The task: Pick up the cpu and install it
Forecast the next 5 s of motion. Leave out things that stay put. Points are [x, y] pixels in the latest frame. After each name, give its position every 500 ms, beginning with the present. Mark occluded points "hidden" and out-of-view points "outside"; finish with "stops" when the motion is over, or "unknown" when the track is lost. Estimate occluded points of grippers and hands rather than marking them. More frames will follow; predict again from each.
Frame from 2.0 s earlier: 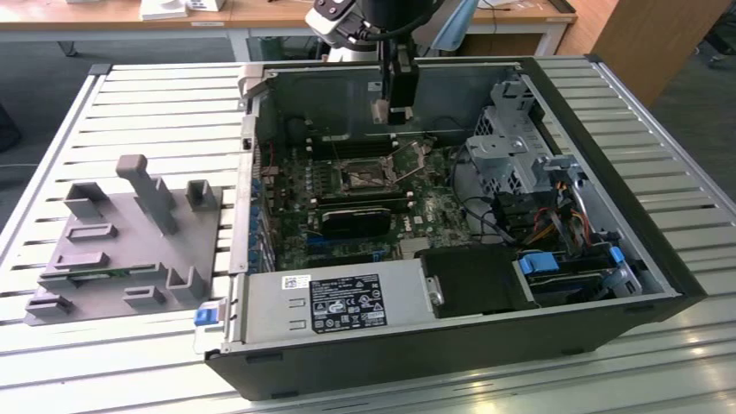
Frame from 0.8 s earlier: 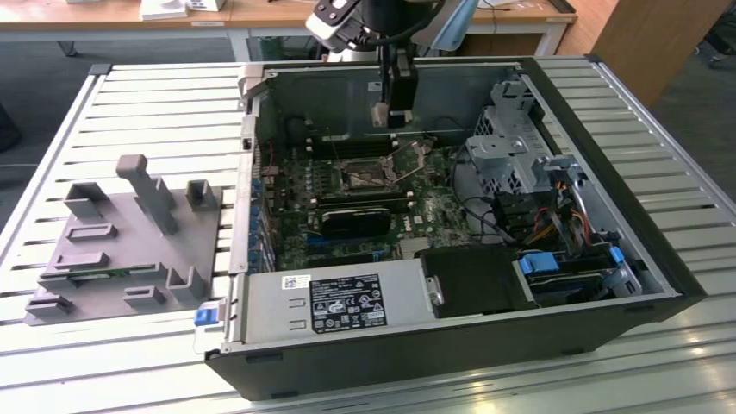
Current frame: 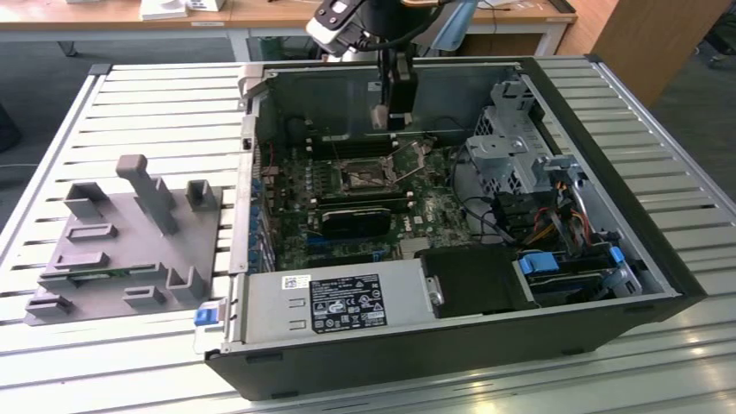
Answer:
square silver CPU: [391, 116] [390, 118] [389, 120] [387, 122] [386, 123] [386, 124] [385, 125] stops

